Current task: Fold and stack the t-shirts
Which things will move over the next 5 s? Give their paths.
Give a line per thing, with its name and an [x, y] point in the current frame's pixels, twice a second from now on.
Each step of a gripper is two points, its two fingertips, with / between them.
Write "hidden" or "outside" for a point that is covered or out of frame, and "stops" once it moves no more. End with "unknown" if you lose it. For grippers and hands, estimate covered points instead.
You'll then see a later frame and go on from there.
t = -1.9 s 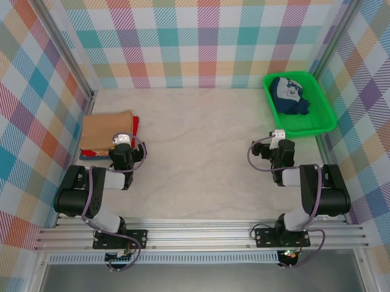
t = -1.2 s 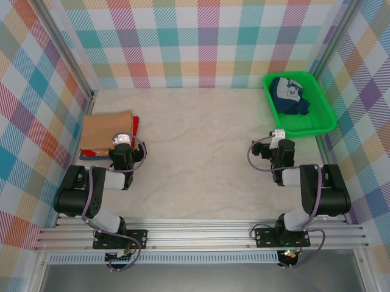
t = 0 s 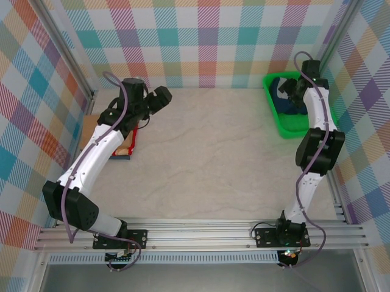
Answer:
navy t-shirt with cartoon print: [288, 97] [288, 97] [288, 93] [288, 89] [243, 113] [207, 133] [207, 138] [207, 140] [208, 136] [207, 139] [202, 149]
robot's left gripper: [152, 105]/[167, 95] [156, 107]/[170, 98] [153, 110]/[167, 101] [157, 111]/[171, 103] [156, 102]/[171, 93] [157, 113]/[170, 107] [178, 139]/[187, 134] [183, 127]/[192, 122] [176, 128]/[185, 123] [156, 122]/[166, 116] [146, 133]/[155, 126]
robot's right gripper: [284, 91]/[295, 102] [279, 101]/[285, 110] [280, 104]/[280, 104] [287, 61]/[287, 61] outside [249, 140]/[259, 149] [231, 159]/[238, 164] [227, 130]/[231, 133] [227, 130]/[227, 130] [220, 73]/[220, 73] [220, 174]/[230, 178]

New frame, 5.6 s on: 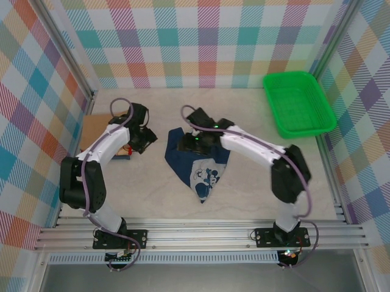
navy t-shirt with cartoon print: [197, 160] [197, 160] [197, 160] [191, 139] [197, 144] [208, 156] [215, 163] [218, 163] [218, 163] [218, 164] [216, 167]
robot's left gripper: [146, 148]/[153, 142] [138, 149]/[145, 141] [140, 148]/[146, 141] [136, 137]/[143, 130] [131, 137]/[138, 129] [155, 146]/[162, 139] [187, 137]/[198, 130] [180, 143]/[191, 137] [177, 146]/[188, 140] [184, 147]/[197, 141] [196, 150]/[198, 149]
robot's right gripper: [183, 148]/[194, 150] [176, 136]/[185, 137] [178, 138]/[178, 138] [172, 84]/[172, 84] [194, 97]/[194, 97] [266, 170]/[266, 170] [280, 152]/[280, 152] [233, 139]/[245, 148] [221, 143]/[222, 144] [248, 154]/[248, 154] [271, 184]/[271, 184]

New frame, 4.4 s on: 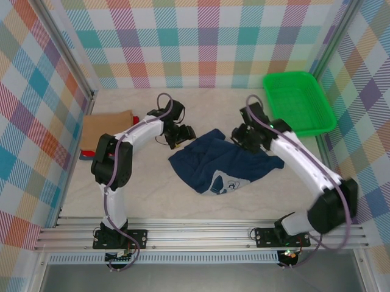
navy t-shirt with cartoon print: [218, 163] [218, 169] [210, 159] [211, 145] [213, 133] [213, 134] [213, 134] [195, 108] [200, 137] [202, 146] [202, 147]
robot's left gripper: [181, 145]/[193, 140] [193, 151]/[203, 147] [178, 123]/[179, 123] [150, 63]/[150, 63] [162, 121]/[175, 113] [159, 134]/[168, 126] [166, 128]/[166, 128] [133, 55]/[133, 55] [145, 172]/[145, 172] [144, 175]/[144, 175] [140, 180]/[140, 180]
robot's right gripper: [238, 142]/[238, 142] [271, 185]/[271, 185] [262, 152]/[262, 152] [251, 117]/[251, 117] [258, 158]/[258, 158] [257, 160]/[257, 160] [256, 159]/[256, 159] [252, 100]/[252, 100] [259, 176]/[268, 185] [257, 156]/[265, 164] [241, 149]/[248, 154]

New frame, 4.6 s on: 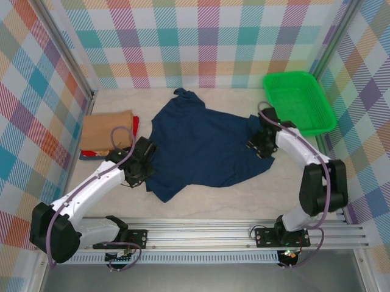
navy t-shirt with cartoon print: [202, 147] [202, 147] [202, 147] [202, 147] [202, 146] [202, 145] [202, 145] [202, 146] [203, 142] [202, 122] [194, 100]
robot's left gripper: [143, 176]/[143, 176] [140, 180]/[140, 180] [140, 180]/[140, 180] [139, 180]/[139, 180] [145, 183]/[145, 183] [166, 182]/[166, 182] [137, 170]/[145, 165] [143, 172]/[149, 169] [149, 169]/[149, 169] [136, 97]/[136, 97] [89, 59]/[89, 59]
robot's right gripper: [250, 147]/[258, 154] [240, 150]/[247, 154] [241, 149]/[245, 151] [243, 151]/[245, 152] [255, 147]/[255, 147] [284, 161]/[284, 161] [282, 167]/[282, 167] [281, 167]/[281, 167] [278, 165]/[278, 165] [284, 107]/[284, 107] [325, 81]/[325, 81]

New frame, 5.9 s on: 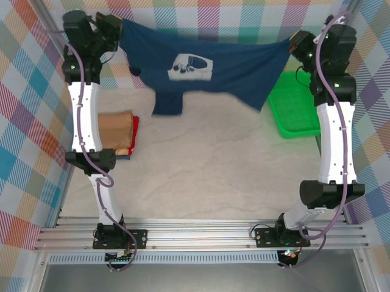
navy t-shirt with cartoon print: [202, 68] [196, 87] [199, 144] [200, 147] [200, 148] [200, 148] [200, 148] [200, 148] [200, 148] [200, 150] [200, 152]
robot's left gripper: [119, 20]/[119, 19] [130, 96]/[130, 95] [148, 171]/[148, 171] [137, 175]/[137, 175] [137, 178]/[137, 178] [138, 161]/[138, 161] [130, 176]/[140, 171] [136, 206]/[144, 202] [141, 205]/[141, 204] [144, 196]/[144, 196] [140, 199]/[141, 199]
robot's right gripper: [297, 36]/[297, 36] [283, 104]/[283, 104] [267, 168]/[267, 168] [274, 177]/[274, 177] [274, 188]/[274, 188] [274, 176]/[274, 176] [274, 184]/[274, 184] [274, 182]/[274, 182] [273, 183]/[273, 183] [275, 183]/[275, 183] [277, 190]/[277, 190]

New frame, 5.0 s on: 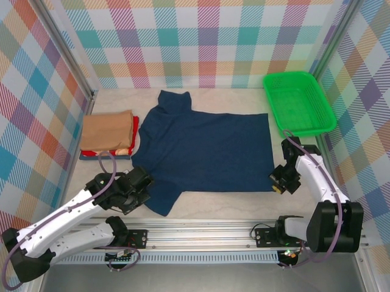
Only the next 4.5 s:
navy t-shirt with cartoon print: [200, 152] [202, 150] [204, 148] [204, 144] [204, 142] stops
robot's left gripper: [141, 199]/[141, 199] [146, 185]/[146, 185] [151, 158]/[151, 158] [152, 142]/[152, 142] [153, 133]/[153, 133] [152, 132]/[152, 132] [150, 129]/[151, 129] [152, 128]/[152, 128] [150, 125]/[159, 121] [161, 154]/[167, 149]
robot's right gripper: [277, 190]/[277, 190] [279, 192]/[279, 192] [278, 177]/[278, 177] [277, 167]/[277, 167] [277, 161]/[277, 161] [276, 158]/[276, 158] [275, 156]/[275, 156] [274, 155]/[274, 155] [273, 145]/[280, 149] [268, 162]/[271, 164]

